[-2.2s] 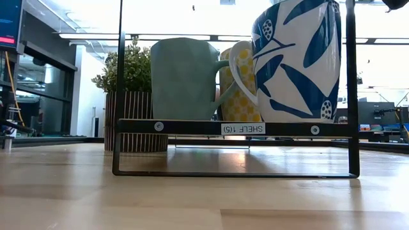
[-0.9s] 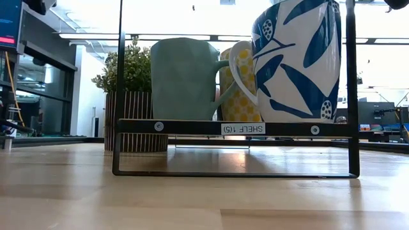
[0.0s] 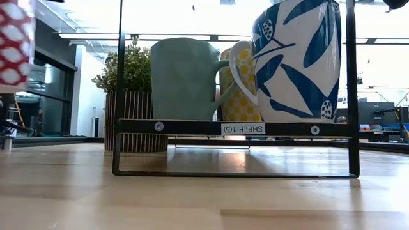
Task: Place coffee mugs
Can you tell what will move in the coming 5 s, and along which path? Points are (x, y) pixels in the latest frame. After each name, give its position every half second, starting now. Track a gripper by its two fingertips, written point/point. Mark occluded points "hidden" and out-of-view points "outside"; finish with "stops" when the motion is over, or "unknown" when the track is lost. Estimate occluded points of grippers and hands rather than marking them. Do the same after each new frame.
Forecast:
robot's right gripper: outside outside outside (193, 22)/(193, 26) (187, 42)/(187, 46) (185, 48)/(185, 52) (186, 57)/(186, 61) (189, 65)/(189, 68) (180, 43)/(180, 44) (182, 38)/(182, 38) (180, 56)/(180, 56)

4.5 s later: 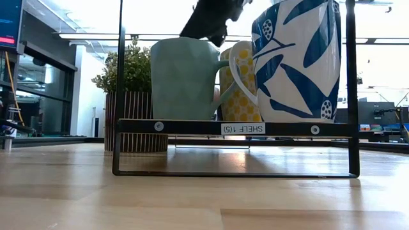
robot's right gripper: (182, 38)/(182, 38) (180, 56)/(180, 56) (183, 64)/(183, 64) (188, 71)/(188, 71) (186, 67)/(186, 67) (179, 53)/(179, 53) (170, 34)/(170, 34) (170, 40)/(170, 40) (177, 65)/(177, 65) (179, 73)/(179, 73) (186, 78)/(186, 78)

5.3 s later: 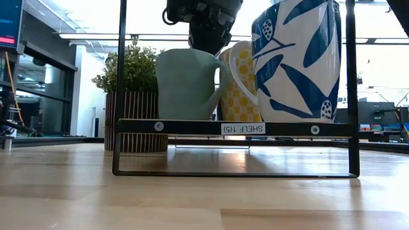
red and white patterned mug: hidden hidden hidden hidden hidden (3, 43) (77, 46) (114, 48) (135, 50) (160, 52) (167, 55)
robot's left gripper: outside outside outside outside outside (1, 39)/outside (87, 56)/(87, 56) (118, 56)/(119, 56) (134, 57)/(134, 57) (160, 60)/(160, 60) (163, 66)/(164, 66)
robot's right gripper: (188, 80)/(188, 80) (187, 79)/(187, 79) (191, 22)/(191, 22) outside outside outside (378, 33)/(378, 33) (384, 32)/(384, 32) (390, 30)/(390, 30) stops

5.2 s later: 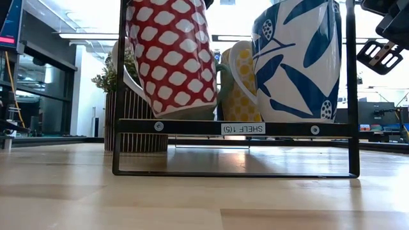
red and white patterned mug: (170, 56) (176, 57) (178, 58) (181, 60) (183, 62) (186, 62) (190, 62) stops
robot's left gripper: (164, 66)/(164, 66) (171, 67)/(171, 66) (167, 65)/(168, 64) (175, 68)/(177, 65) (175, 70)/(178, 65) (185, 56)/(189, 51) (182, 41)/(186, 35) (149, 15)/(150, 8) outside (33, 12)/(25, 7) outside
robot's right gripper: (392, 28)/(392, 29) (392, 29)/(392, 29) (392, 29)/(392, 29) (392, 29)/(392, 29) (392, 29)/(392, 29) (392, 29)/(392, 29) (392, 29)/(392, 29) (383, 31)/(383, 31) (374, 53)/(373, 53) (364, 66)/(364, 66) (348, 68)/(348, 69)

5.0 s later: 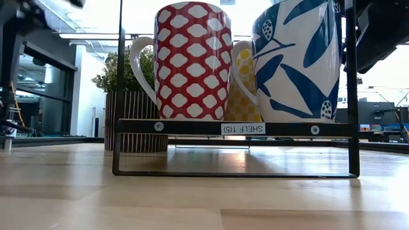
white mug with blue leaves: (293, 61) (293, 61) (280, 62) stops
robot's right gripper: (348, 68)/(348, 69) (341, 61)/(341, 61) (326, 49)/(326, 49) (375, 30)/(375, 30) outside outside outside (326, 15)/(326, 15) (324, 49)/(324, 49) (326, 55)/(326, 55) (326, 60)/(326, 60)

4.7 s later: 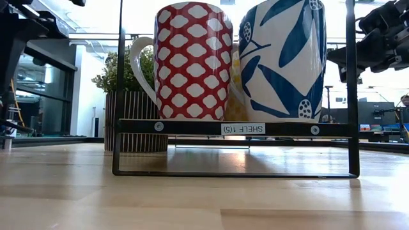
red and white patterned mug: (190, 62) (190, 62) (190, 62) (203, 65) (236, 73) (271, 82) stops
green faceted mug: hidden hidden hidden hidden (218, 93) (238, 97) stops
white mug with blue leaves: (280, 62) (280, 62) (280, 62) (290, 65) (313, 74) (336, 84) stops
yellow dotted mug: (246, 85) (246, 85) (246, 85) (254, 87) (274, 92) (295, 98) stops
black metal frame shelf: (235, 97) (235, 97) (235, 97) (257, 98) (280, 101) (295, 103) stops
robot's left gripper: outside (2, 86)/outside (19, 41)/outside (95, 10)/outside outside outside outside outside outside outside outside

